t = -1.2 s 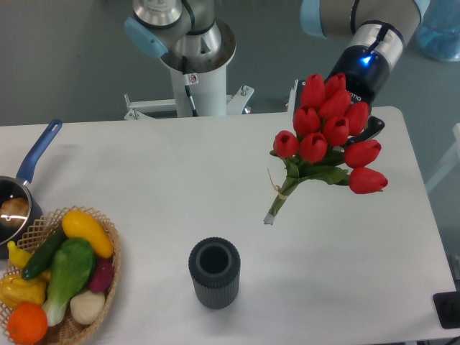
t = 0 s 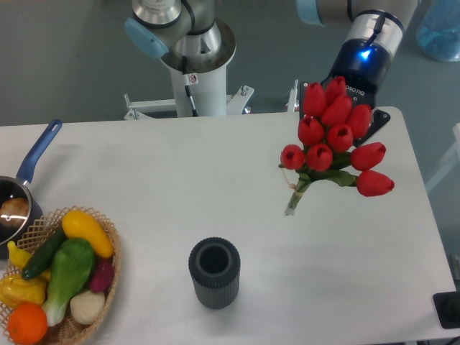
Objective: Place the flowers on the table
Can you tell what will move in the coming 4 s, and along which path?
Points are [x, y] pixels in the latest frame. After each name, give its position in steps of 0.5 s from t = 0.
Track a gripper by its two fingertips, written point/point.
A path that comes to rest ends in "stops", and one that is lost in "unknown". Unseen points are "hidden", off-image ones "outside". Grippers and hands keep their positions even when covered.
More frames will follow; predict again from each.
red tulip bouquet: [339, 143] [335, 168] [328, 190] [318, 208] [303, 225] [296, 235] [296, 239] [296, 244] [296, 246]
gripper: [328, 166]/[303, 155] [339, 173]/[315, 168] [332, 190]/[312, 186] [336, 192]/[317, 189] [318, 214]/[301, 209] [313, 222]/[297, 217] [315, 228]/[299, 222] [310, 233]/[294, 225] [324, 235]/[288, 220]

